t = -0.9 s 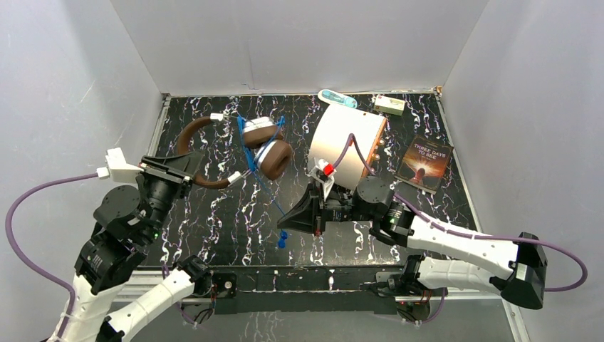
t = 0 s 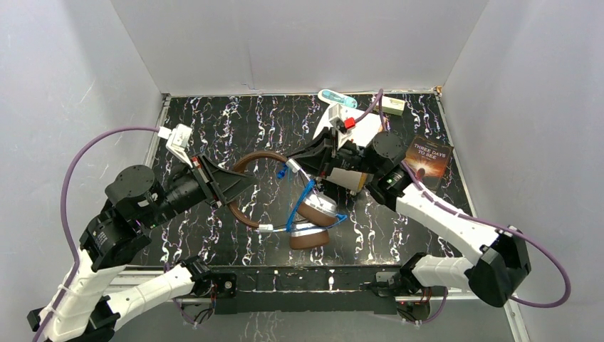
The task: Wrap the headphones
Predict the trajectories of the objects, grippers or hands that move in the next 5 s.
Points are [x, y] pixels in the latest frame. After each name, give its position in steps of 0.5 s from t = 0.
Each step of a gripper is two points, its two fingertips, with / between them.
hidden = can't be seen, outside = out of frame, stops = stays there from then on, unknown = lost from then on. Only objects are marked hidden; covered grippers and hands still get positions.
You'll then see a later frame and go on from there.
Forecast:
brown headphones with blue cable: [286, 201] [283, 202] [276, 203] [274, 196] [272, 182] [275, 178] [270, 187] [283, 202] [292, 221] [291, 231] [291, 232]
robot's left gripper: [255, 179]/[257, 179] [251, 181]/[253, 181] [240, 185]/[244, 184] [248, 174]/[254, 174] [235, 161]/[240, 161] [242, 157]/[248, 158] [233, 179]/[237, 178] [251, 186]/[256, 185] [262, 217]/[266, 215] [259, 221]/[271, 216] [232, 175]/[256, 162]
robot's right gripper: [285, 159]/[286, 156] [284, 147]/[284, 147] [300, 150]/[300, 150] [294, 159]/[294, 159] [295, 175]/[295, 175] [280, 170]/[280, 170] [284, 175]/[292, 175] [300, 162]/[318, 149] [318, 166]/[338, 149] [321, 173]/[341, 156] [352, 144]/[382, 129]

